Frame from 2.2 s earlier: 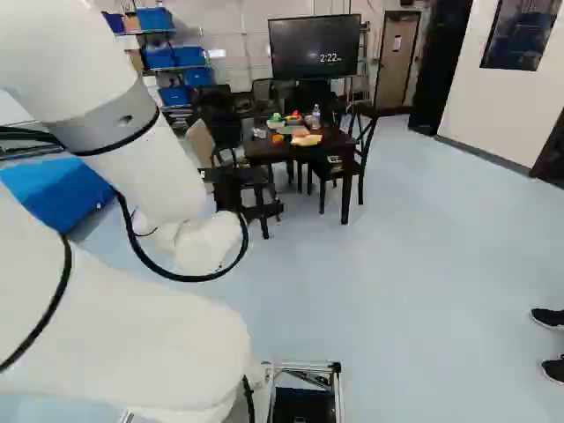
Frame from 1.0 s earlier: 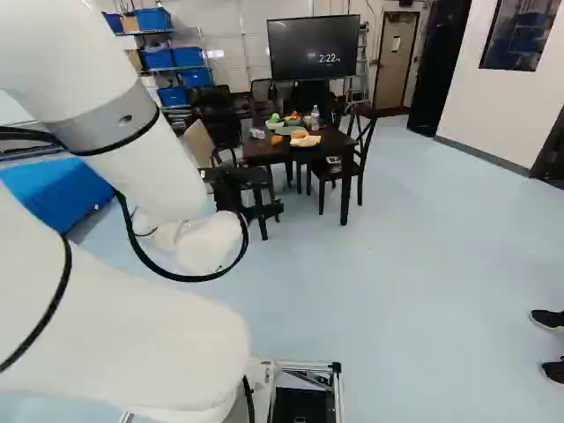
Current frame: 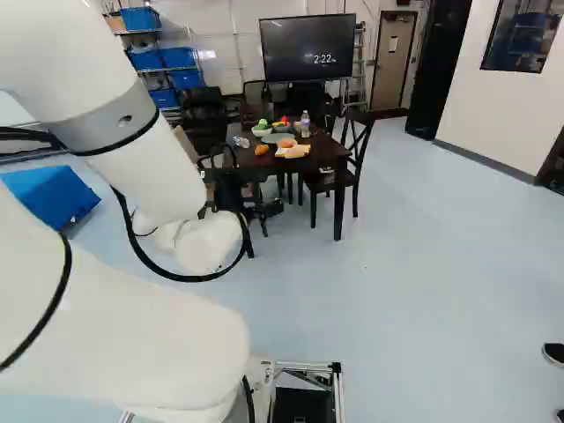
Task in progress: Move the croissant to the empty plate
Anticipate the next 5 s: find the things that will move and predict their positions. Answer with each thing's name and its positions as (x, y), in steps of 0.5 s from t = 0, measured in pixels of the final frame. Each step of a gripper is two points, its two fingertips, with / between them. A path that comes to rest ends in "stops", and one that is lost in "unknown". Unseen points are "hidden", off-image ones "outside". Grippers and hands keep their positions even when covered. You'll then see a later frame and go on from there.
golden-brown croissant: (261, 150) (257, 155) (266, 158) (279, 161) (290, 165) (288, 168) (281, 172) (274, 176) (269, 183) (266, 188) (265, 190)

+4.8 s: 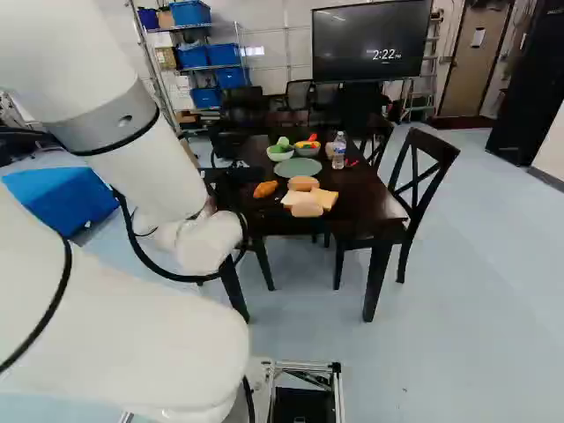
black two-finger gripper: (265, 174)/(282, 204) (265, 174)/(282, 204) (265, 174)/(282, 204) (265, 174)/(282, 204) (265, 174)/(282, 204) (266, 160)/(282, 189) (260, 160)/(283, 185) (254, 161)/(283, 183) (250, 168)/(283, 189) (247, 176)/(284, 194) (241, 180)/(279, 198)

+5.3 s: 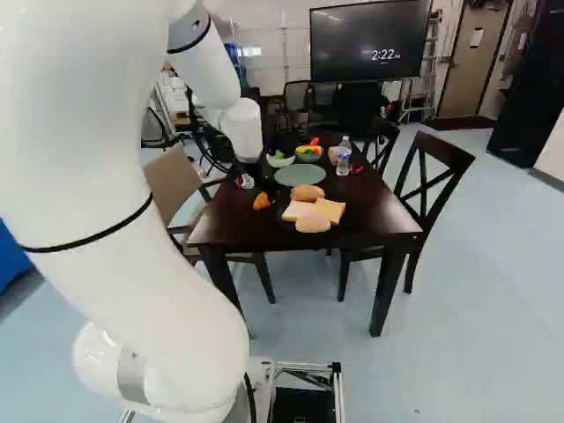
black two-finger gripper: (238, 182)/(276, 200) (246, 180)/(282, 198) (253, 177)/(287, 196) (252, 178)/(287, 196) (250, 180)/(284, 199) (248, 182)/(281, 202) (250, 183)/(280, 202) (253, 186)/(277, 201) (257, 189)/(273, 199) stops

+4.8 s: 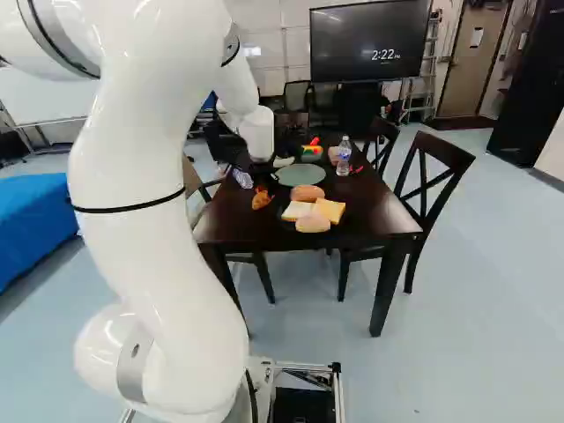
golden-brown croissant: (262, 199) (261, 199) (260, 192) (261, 183) (269, 171) (278, 162) (286, 161) (290, 162) (290, 168) (291, 174) (294, 175)
black two-finger gripper: (258, 190)/(271, 198) (258, 190)/(271, 198) (256, 183)/(270, 191) (257, 174)/(270, 182) (265, 161)/(278, 169) (275, 152)/(287, 160) (283, 152)/(294, 159) (287, 154)/(299, 161) (287, 161)/(299, 167) (285, 164)/(302, 173) (281, 158)/(308, 172)

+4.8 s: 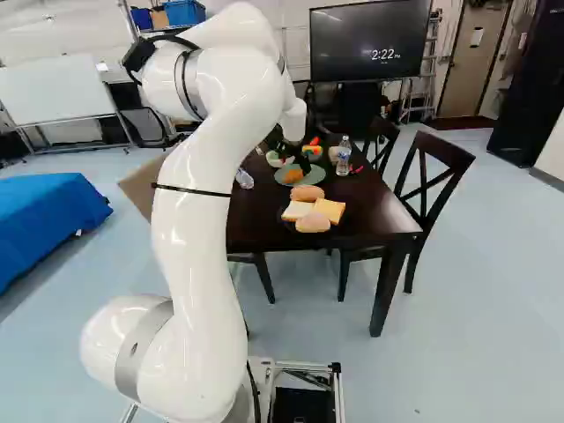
black two-finger gripper: (282, 161)/(308, 174) (280, 154)/(309, 169) (279, 147)/(309, 163) (278, 140)/(308, 157) (274, 135)/(305, 152) (263, 136)/(295, 153) (250, 139)/(284, 158) (241, 144)/(275, 162) (233, 149)/(268, 168) (226, 154)/(262, 173) (224, 158)/(260, 177)

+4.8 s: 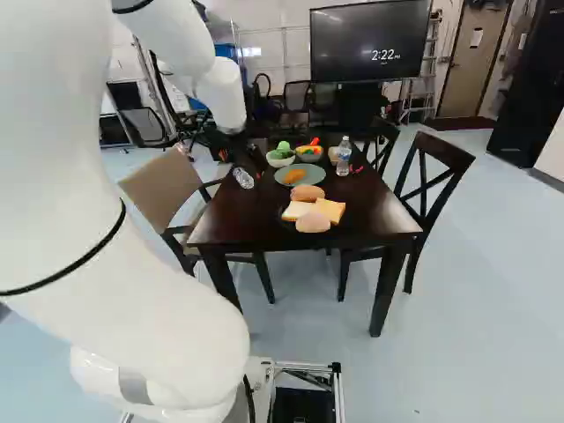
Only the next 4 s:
black two-finger gripper: (223, 157)/(259, 176) (225, 159)/(262, 179) (231, 164)/(269, 182) (241, 168)/(279, 185) (255, 163)/(286, 183) (267, 157)/(289, 182) (272, 160)/(287, 190) (267, 168)/(284, 201) (265, 174)/(282, 204)

